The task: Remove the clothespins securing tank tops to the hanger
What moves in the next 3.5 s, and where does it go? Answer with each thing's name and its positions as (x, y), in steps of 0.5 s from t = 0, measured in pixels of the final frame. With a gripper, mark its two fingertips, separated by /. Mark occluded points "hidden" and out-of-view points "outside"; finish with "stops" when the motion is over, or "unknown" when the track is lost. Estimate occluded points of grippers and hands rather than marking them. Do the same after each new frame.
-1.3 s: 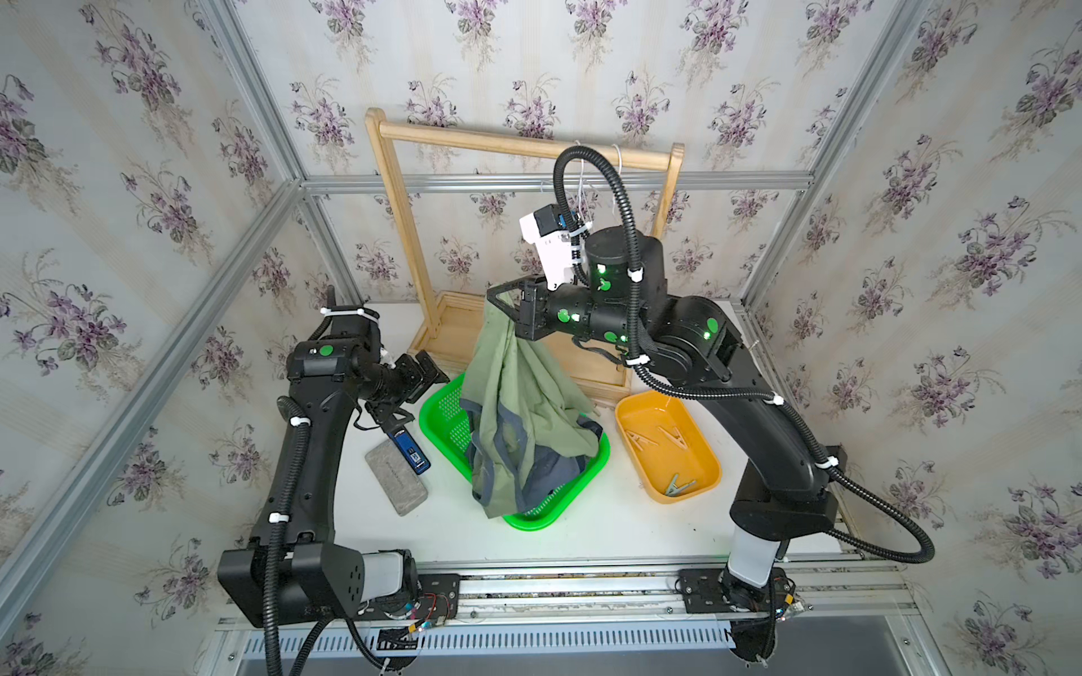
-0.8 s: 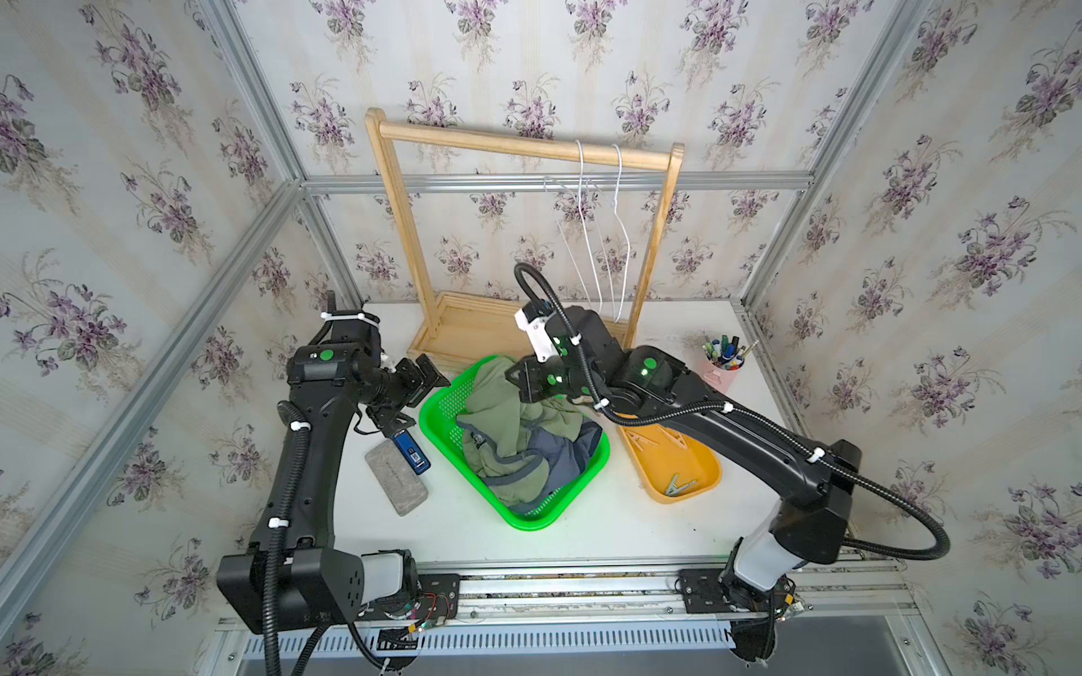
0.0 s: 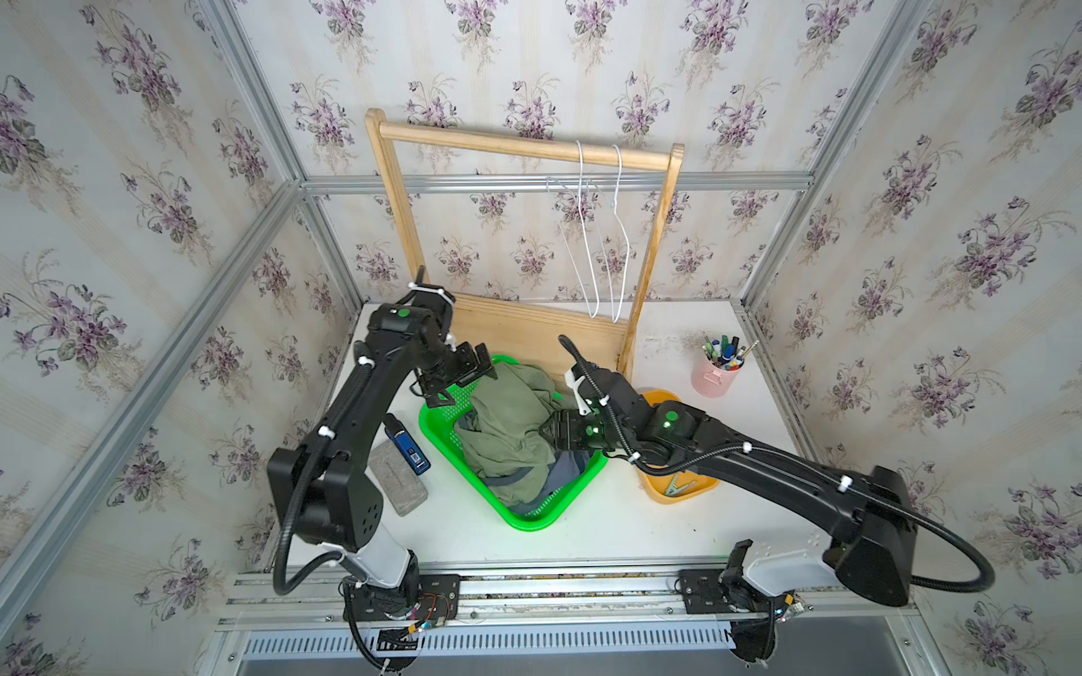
robot's left gripper: (456, 399)/(494, 376) (481, 436)/(517, 426) (475, 466)/(514, 456) (454, 399)/(498, 388) (398, 436)/(444, 426) (405, 413)/(447, 407) (388, 397)/(435, 393) (415, 387)/(455, 386)
robot's right gripper: (541, 431)/(566, 430) (570, 435)/(596, 438) (586, 461)/(612, 466) (622, 406)/(659, 417) (685, 425)/(732, 433) (708, 413)/(753, 426) (693, 392)/(735, 398) (683, 388)/(725, 391)

